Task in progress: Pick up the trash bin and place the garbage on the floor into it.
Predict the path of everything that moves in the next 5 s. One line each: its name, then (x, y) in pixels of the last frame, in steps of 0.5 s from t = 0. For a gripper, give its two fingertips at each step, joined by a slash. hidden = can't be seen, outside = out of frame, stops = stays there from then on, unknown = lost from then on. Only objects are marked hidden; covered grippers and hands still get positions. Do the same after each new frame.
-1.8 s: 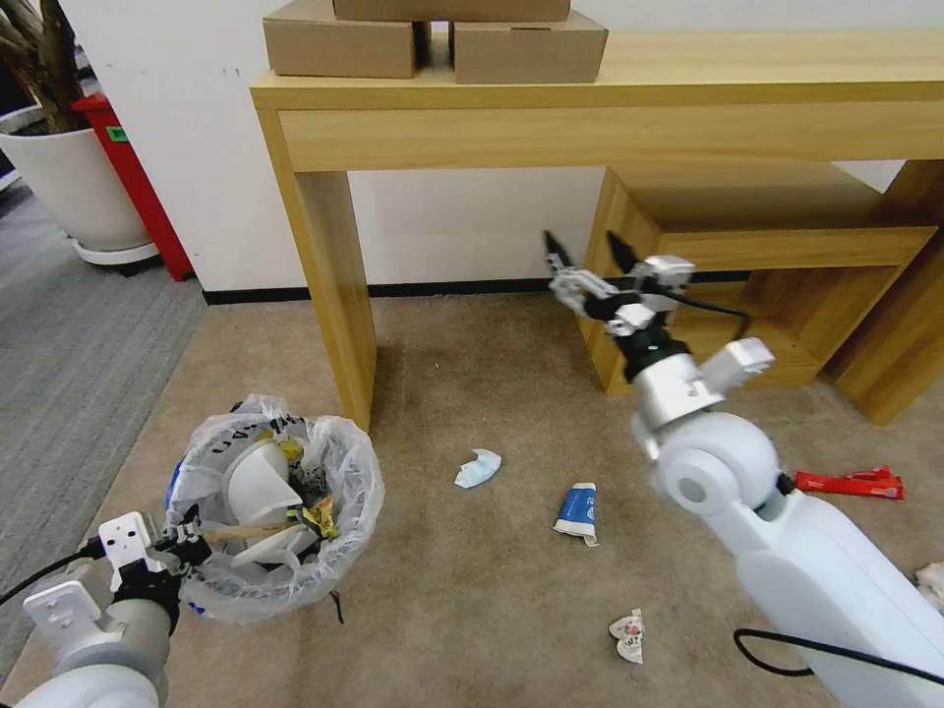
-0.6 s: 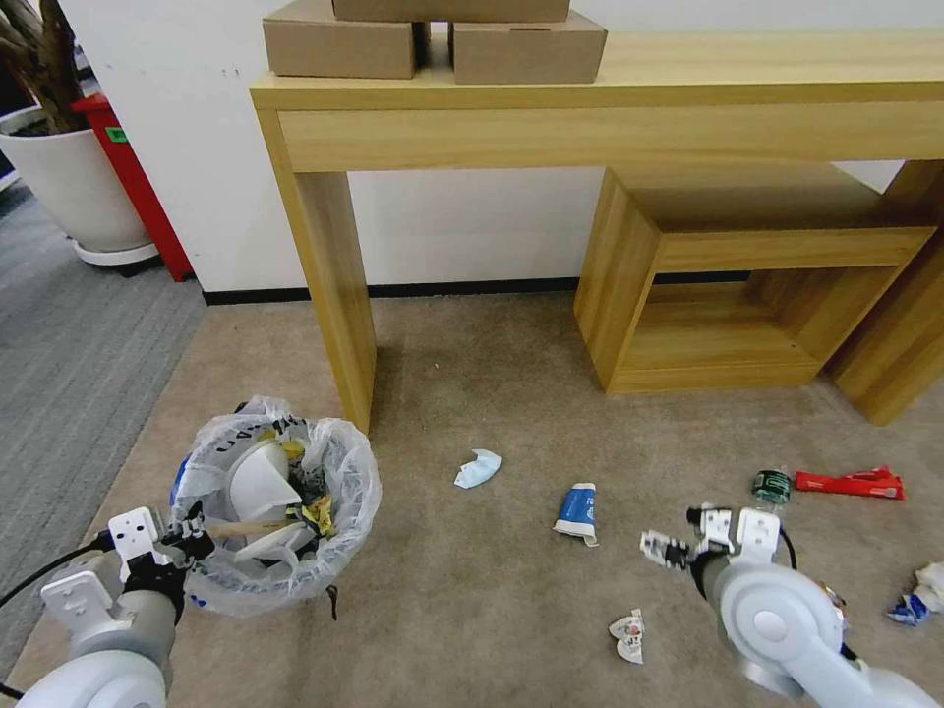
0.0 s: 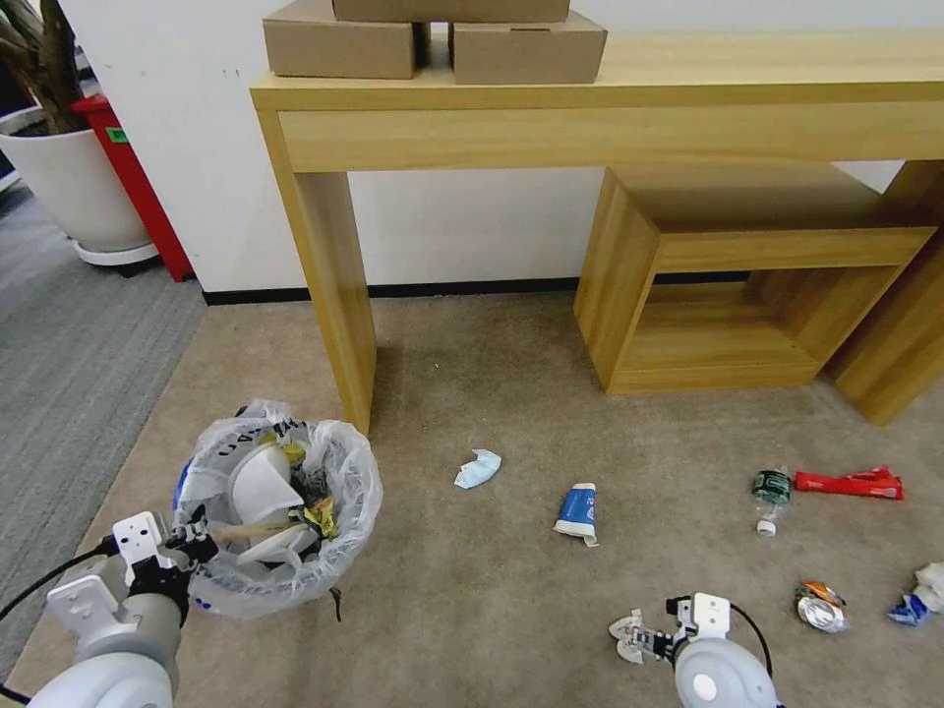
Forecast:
crumpled white wrapper: (628, 636) (628, 636) (628, 636) (628, 636) (630, 630) (591, 515) (552, 400) (452, 358) (330, 433) (289, 479) (271, 499)
robot's right gripper: (706, 649)/(641, 630) (677, 647)/(617, 636) (663, 642)/(608, 633) (647, 643)/(614, 638) (628, 641)/(628, 641) (619, 599)/(619, 599) (539, 402)/(539, 402) (444, 369)/(444, 369) (308, 476)/(308, 476) (292, 499)/(292, 499) (281, 508)/(275, 513)

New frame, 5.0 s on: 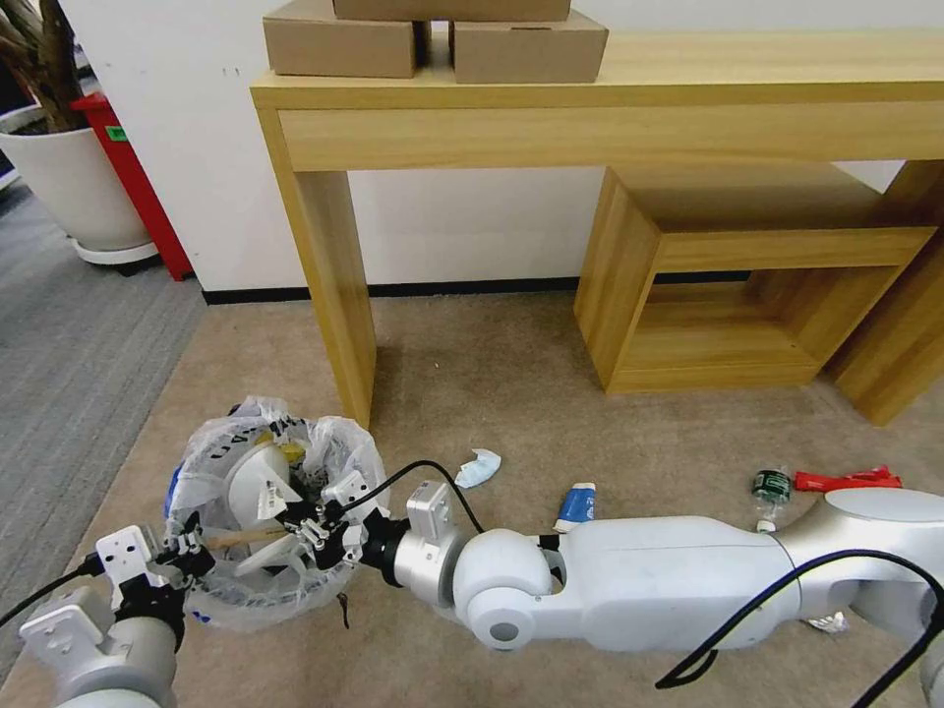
trash bin with plastic liner: (274, 513) (274, 516) (273, 518) (273, 512) (274, 506) (280, 498) (284, 491) (281, 493) stops
crumpled white wrapper: (271, 499) (299, 507) (293, 513) (304, 504) (313, 496) stops
light blue face mask: (478, 469) (478, 469) hidden hidden (478, 469) (478, 469) (478, 469) (478, 469) (478, 473) (478, 483) (479, 495)
robot's left gripper: (198, 519)/(198, 519) (197, 520)/(197, 520) (195, 521)/(195, 520) (193, 516)/(193, 516) (199, 506)/(199, 506) (203, 498)/(203, 498) stops
robot's right gripper: (281, 508)/(275, 513) (310, 488)/(269, 521) (332, 406)/(266, 445) (488, 258)/(431, 268) (689, 281)/(624, 286) (725, 366)/(652, 363) (752, 387)/(671, 386) (739, 390)/(659, 392) (736, 389)/(656, 390) (730, 390)/(650, 392) (721, 392)/(643, 393)

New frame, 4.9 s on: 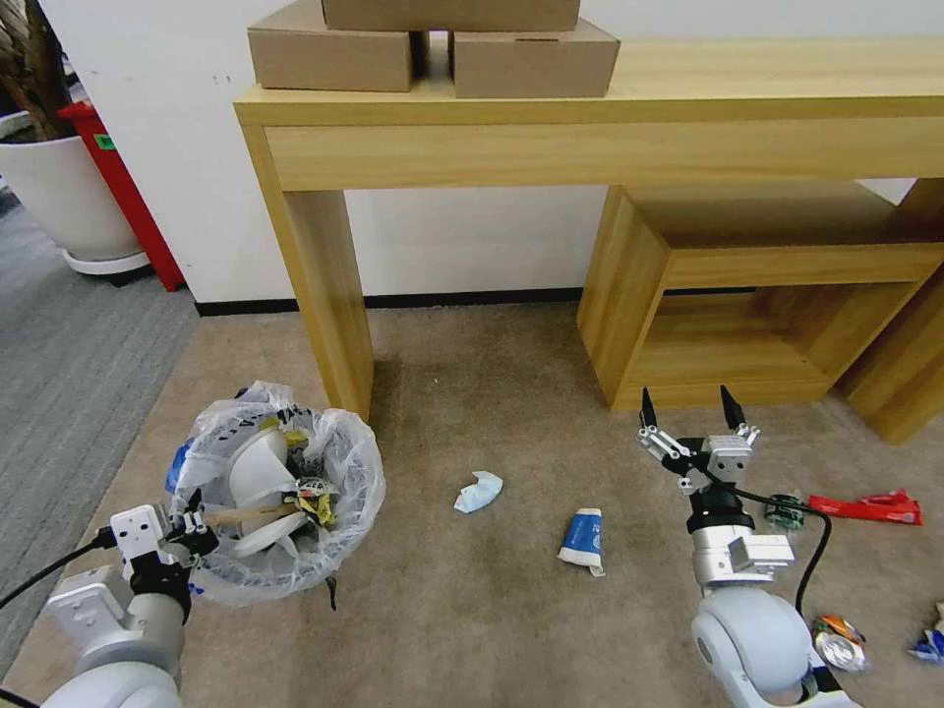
trash bin with plastic liner: (276, 494) (292, 509) (308, 525) (314, 531) (314, 531) (315, 530) (316, 528) (314, 528) (310, 532) (307, 537) (303, 540)
crumpled white wrapper: (313, 488) (329, 503) (345, 518) (351, 524) (351, 524) (352, 523) (352, 520) (351, 521) (347, 524) (344, 527) (341, 530)
light blue face mask: (479, 493) (479, 502) (478, 512) stops
robot's left gripper: (199, 495)/(199, 495) (233, 514)/(233, 514) (240, 524)/(240, 524) (240, 525)/(240, 525) (240, 524)/(240, 524) (241, 524)/(242, 524) (241, 522)/(241, 522) (240, 523)/(241, 522) (237, 529)/(237, 529) (233, 536)/(233, 536) (226, 540)/(226, 540)
robot's right gripper: (722, 390)/(645, 392) (716, 390)/(640, 392) (708, 390)/(633, 392) (710, 391)/(635, 394) (715, 391)/(639, 394) (786, 357)/(704, 353) (832, 345)/(746, 337) (733, 369)/(659, 363) (600, 459)/(545, 446) (524, 496)/(471, 492) (503, 500)/(453, 499)

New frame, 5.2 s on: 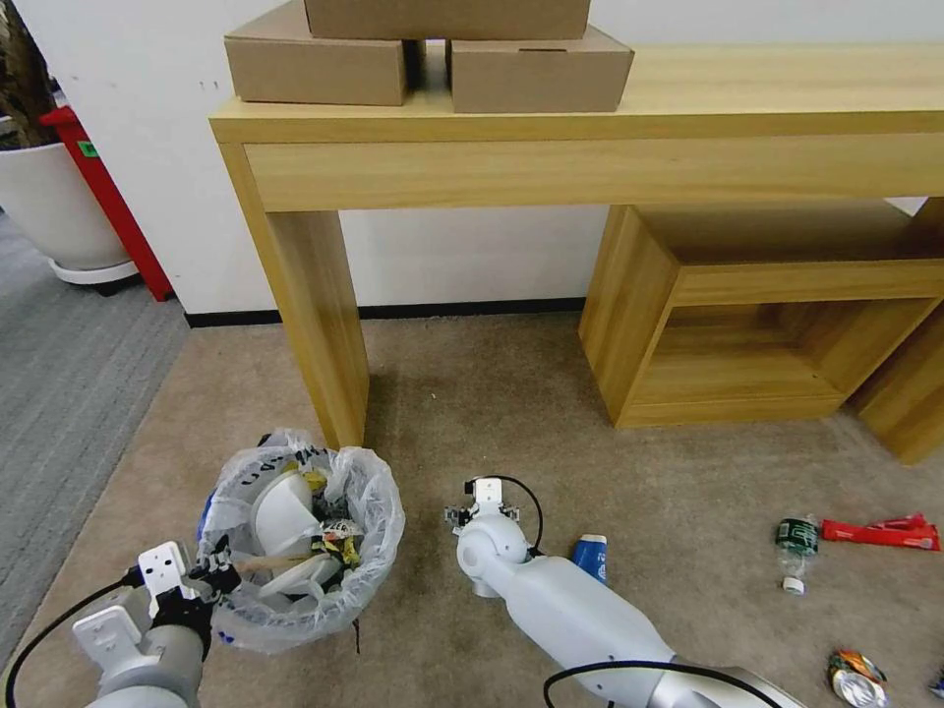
light blue face mask: (478, 516) (478, 516) (478, 516) (481, 515) hidden (470, 504) (416, 492) (363, 480) (342, 503) (331, 507) (311, 515)
robot's right gripper: (505, 506)/(456, 505) (493, 513)/(445, 512) (490, 504)/(444, 504) (496, 505)/(470, 505) (497, 503)/(497, 503) (508, 428)/(507, 428) (420, 336)/(419, 336) (362, 455)/(362, 455) (341, 484)/(341, 484) (347, 472)/(322, 486) (361, 458)/(300, 493)

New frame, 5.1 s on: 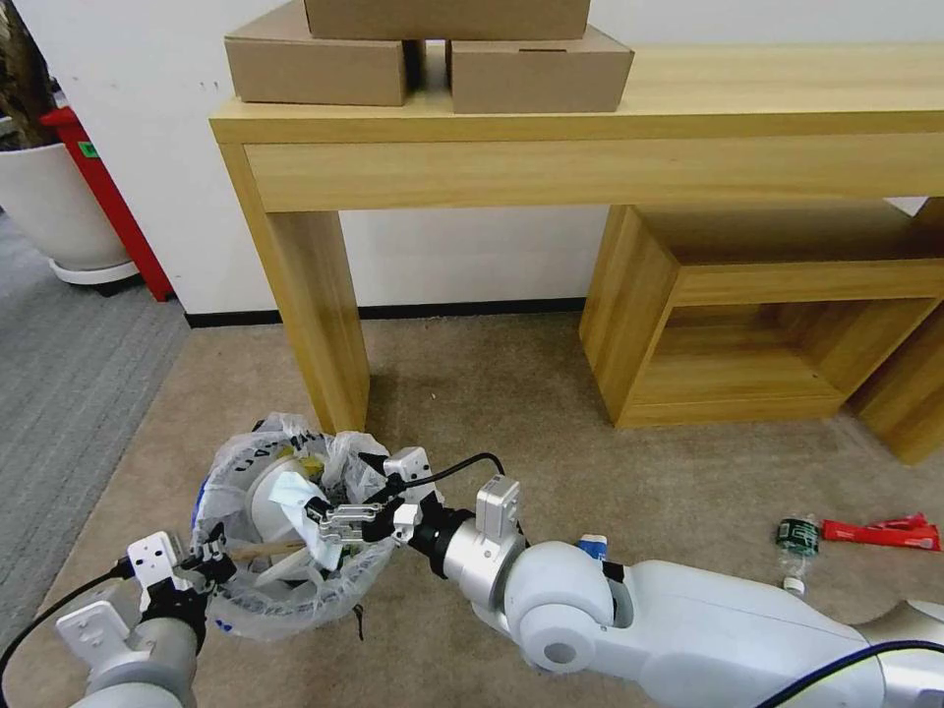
light blue face mask: (307, 518) (316, 521) (299, 549) (314, 543) (329, 538) (344, 532) (341, 527) (337, 523) (335, 522) (333, 519) (333, 529)
robot's right gripper: (363, 456)/(298, 494) (371, 464)/(306, 503) (355, 492)/(288, 522) (403, 492)/(340, 526) (401, 457)/(341, 501) (370, 444)/(311, 495) (346, 414)/(283, 459) (345, 393)/(278, 422) (358, 368)/(292, 392) (533, 272)/(472, 275) (623, 321)/(560, 321)

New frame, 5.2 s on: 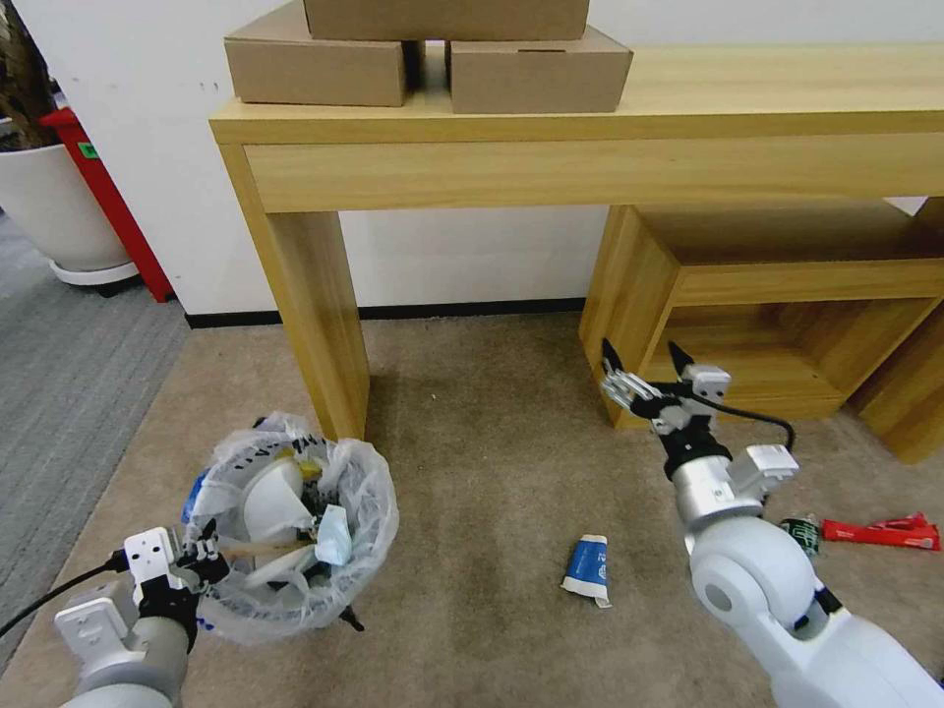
trash bin with plastic liner: (292, 528) (297, 522) (299, 527) (297, 523) (294, 520) (285, 520) (277, 522) stops
robot's right gripper: (669, 342)/(603, 339) (715, 391)/(642, 385) (718, 393)/(644, 387) (713, 396)/(640, 389) (705, 398)/(634, 392) (691, 398)/(621, 392) (675, 400)/(608, 395) (678, 403)/(610, 398) (613, 420)/(555, 411) (518, 497)/(466, 491) (483, 525)/(433, 530)

